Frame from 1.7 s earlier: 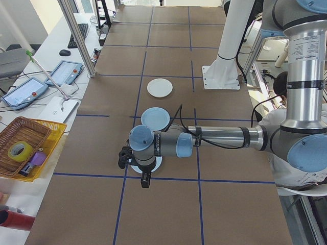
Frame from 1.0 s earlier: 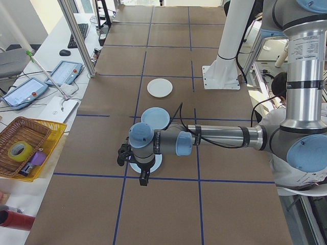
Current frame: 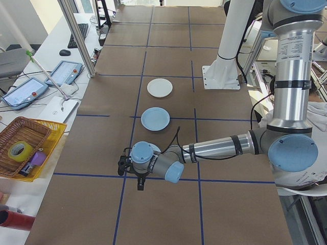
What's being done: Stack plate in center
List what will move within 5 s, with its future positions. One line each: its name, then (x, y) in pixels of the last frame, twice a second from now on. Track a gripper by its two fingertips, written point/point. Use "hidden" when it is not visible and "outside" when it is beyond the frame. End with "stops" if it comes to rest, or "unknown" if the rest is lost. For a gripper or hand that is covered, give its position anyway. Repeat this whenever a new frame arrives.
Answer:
light blue plate: (146, 158) (146, 156) (147, 154) (148, 151) (150, 147) (151, 142) (151, 134) (152, 125) (152, 119) (154, 119) (155, 119)
black robot gripper: (141, 189)/(142, 182) (142, 186)/(143, 179) (144, 180)/(144, 174) (145, 169)/(145, 167) (147, 158)/(146, 160) (148, 149)/(147, 153) (147, 142)/(146, 143) (145, 135)/(146, 134) (145, 129)/(146, 126) (147, 123)/(148, 119) (149, 116)/(150, 111)

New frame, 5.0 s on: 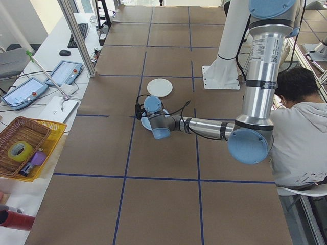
white plate: (160, 88) (160, 88) (160, 88) (160, 88) (160, 87) (159, 87) (159, 86) (156, 99) (154, 113) (156, 117) (156, 117)
black robot gripper: (148, 117)/(150, 112) (152, 103)/(154, 99) (155, 94)/(157, 90) (157, 95)/(159, 91) (157, 95)/(159, 92) (155, 96)/(156, 93) (152, 97)/(153, 94) (148, 111)/(149, 108) (144, 126)/(145, 123) (145, 129)/(146, 126) (145, 130)/(146, 126)

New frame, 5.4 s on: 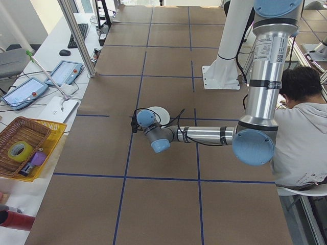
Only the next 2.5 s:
black robot gripper: (144, 130)/(146, 126) (140, 148)/(142, 143) (135, 166)/(138, 160) (131, 184)/(133, 177) stops

